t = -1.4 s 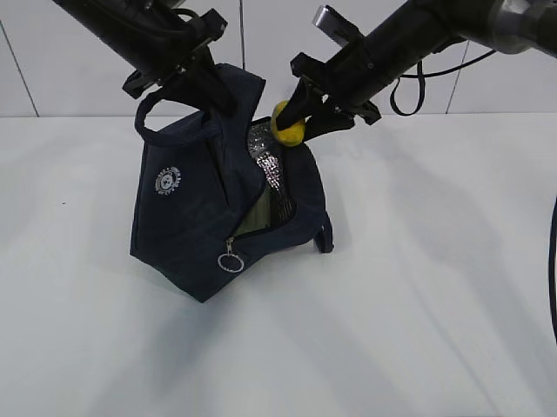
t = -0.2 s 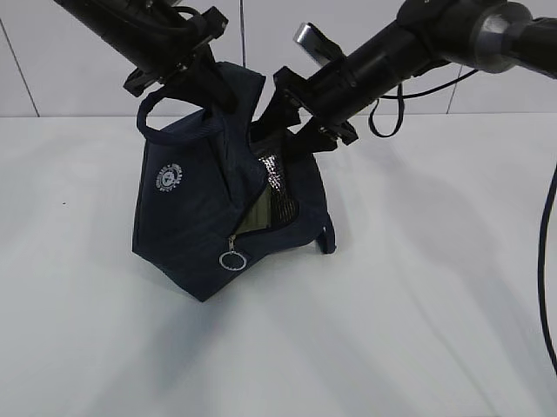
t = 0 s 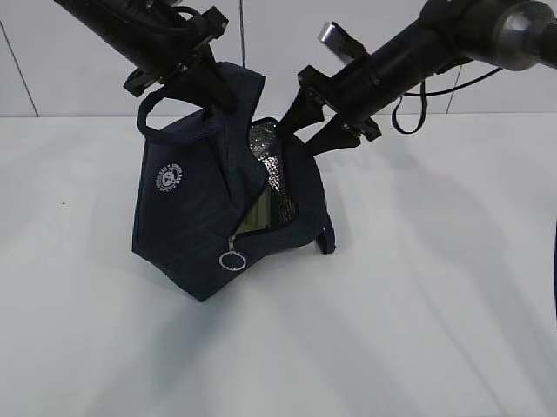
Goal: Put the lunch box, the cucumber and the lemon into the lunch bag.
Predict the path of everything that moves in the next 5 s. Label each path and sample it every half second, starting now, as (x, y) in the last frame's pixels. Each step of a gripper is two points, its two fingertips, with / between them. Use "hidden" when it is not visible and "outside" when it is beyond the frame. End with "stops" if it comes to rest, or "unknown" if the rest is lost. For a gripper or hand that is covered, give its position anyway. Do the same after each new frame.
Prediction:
navy lunch bag: (225, 189) (225, 189) (225, 189) (252, 176) (289, 160) (313, 165) (312, 184) stops
robot's left gripper: (244, 113)/(244, 113) (244, 113)/(244, 113) (244, 113)/(244, 113) (247, 111)/(247, 111) (284, 104)/(284, 104) (305, 126)/(305, 126) (304, 146)/(306, 145) (283, 127)/(303, 112) (220, 10)/(242, 0) outside outside
robot's right gripper: (273, 137)/(297, 153) (305, 156)/(329, 167) (291, 170)/(303, 177) (296, 162)/(297, 163) (329, 103)/(329, 103) (353, 99)/(353, 100) (331, 113)/(335, 114) (322, 96)/(343, 102) outside outside outside

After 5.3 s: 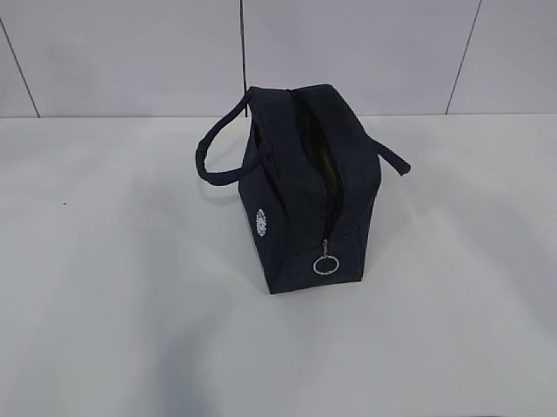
robot's left gripper: outside (35, 58)/(58, 65) (70, 170)/(92, 177) (70, 169)/(91, 175) (70, 169)/(91, 175) (71, 160)/(92, 166) (71, 158)/(92, 163) (70, 153)/(91, 159) (75, 156)/(96, 162) (73, 149)/(93, 155) (71, 147)/(92, 154)
robot's right gripper: outside (507, 138)/(530, 133) (428, 232)/(449, 227) (362, 310)/(373, 297) (358, 294)/(372, 258) (343, 279)/(365, 256) (326, 276)/(345, 254) (327, 289)/(341, 258) (315, 301)/(328, 270) (303, 298)/(316, 268) (298, 306)/(310, 278)

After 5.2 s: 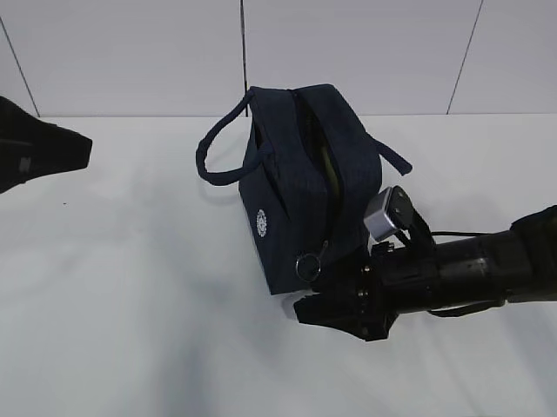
navy lunch bag: (308, 187) (308, 187) (308, 187) (308, 187) (308, 187) (308, 187) (308, 187) (301, 187) (297, 201) (294, 208) (297, 204)
robot's left gripper: (71, 147)/(92, 154) (71, 145)/(92, 152) (71, 145)/(92, 152) (71, 145)/(92, 152) (71, 145)/(92, 152) (71, 148)/(92, 155) (71, 148)/(92, 155) (71, 148)/(92, 155) (71, 148)/(92, 155) (71, 151)/(92, 158) (79, 162)/(99, 169)
robot's right gripper: (293, 313)/(305, 287) (297, 316)/(308, 293) (301, 307)/(312, 285) (300, 291)/(312, 270) (302, 284)/(306, 275) (304, 279)/(304, 279) (299, 279)/(299, 279) (297, 270)/(297, 270) (293, 250)/(293, 250) (292, 177)/(292, 177) (310, 142)/(310, 142)

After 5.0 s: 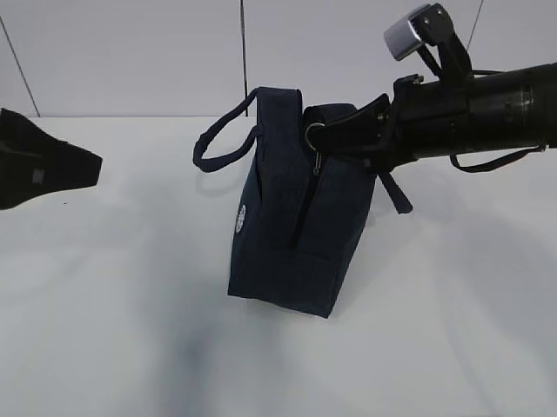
navy lunch bag: (298, 204) (298, 202) (298, 202) (298, 202) (297, 202) (294, 200) (299, 199) (304, 202) (306, 213) (308, 227) (307, 233)
robot's left gripper: (82, 165)/(103, 171) (164, 189)/(185, 194) (222, 199)/(248, 208) (255, 186)/(283, 197) (259, 208)/(286, 219) (273, 216)/(275, 217) (280, 220)/(281, 220) (287, 225)/(288, 225) (292, 246)/(293, 246) (294, 275)/(294, 275) (295, 291)/(295, 292)
robot's right gripper: (310, 141)/(310, 141) (305, 139)/(305, 139) (305, 139)/(305, 139) (305, 139)/(305, 139) (305, 139)/(305, 139) (305, 139)/(305, 139) (307, 139)/(307, 139) (314, 108)/(314, 108) (327, 94)/(327, 94) (323, 90)/(323, 90) (307, 88)/(307, 88)

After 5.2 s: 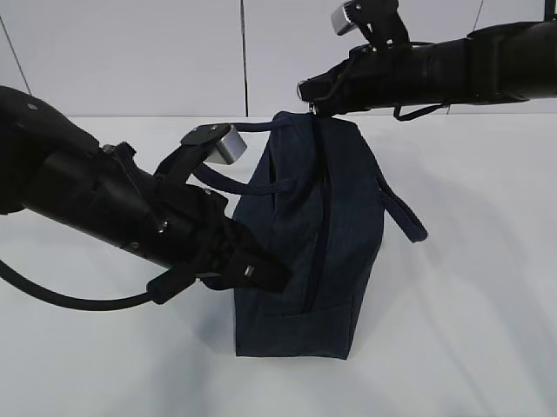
navy lunch bag: (307, 235) (308, 233) (308, 232) (307, 231) (305, 230) (304, 231) (302, 231) (300, 232) (278, 226) (256, 203) (240, 178)
robot's left gripper: (293, 294)/(293, 295) (291, 296)/(292, 297) (289, 288)/(310, 301) (239, 161)/(259, 168) (203, 81)/(226, 81) (250, 133)/(276, 132) (267, 154)/(292, 153) (277, 175)/(297, 175) (278, 181)/(278, 181) (260, 140)/(260, 140) (244, 91)/(244, 91)
robot's right gripper: (302, 91)/(302, 91) (294, 95)/(294, 95) (291, 93)/(291, 93) (289, 93)/(289, 93) (288, 93)/(288, 93) (288, 94)/(288, 94) (287, 94)/(287, 94) (287, 94)/(287, 94) (286, 95)/(286, 95) (301, 90)/(301, 89) (300, 83)/(300, 83)

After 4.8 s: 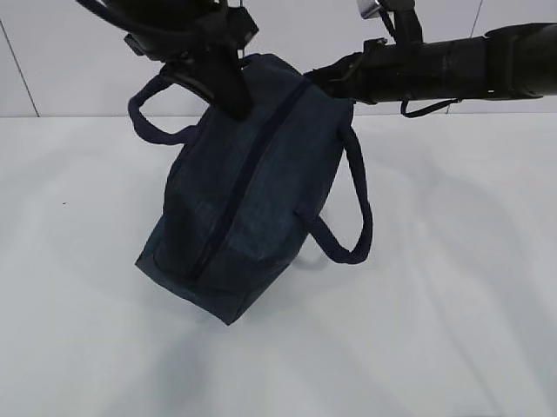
navy lunch bag: (250, 185) (229, 171) (225, 196) (275, 196) (291, 199) (295, 206) stops
robot's left gripper: (254, 115)/(254, 115) (236, 86)/(236, 86) (242, 121)/(242, 121) (290, 119)/(290, 119) (311, 142)/(311, 142) (237, 139)/(254, 131) (176, 36)/(196, 31) outside outside stops
robot's right gripper: (303, 86)/(303, 86) (298, 83)/(298, 83) (304, 68)/(320, 66) outside (362, 1)/(380, 5) outside/(379, 7) outside outside stops

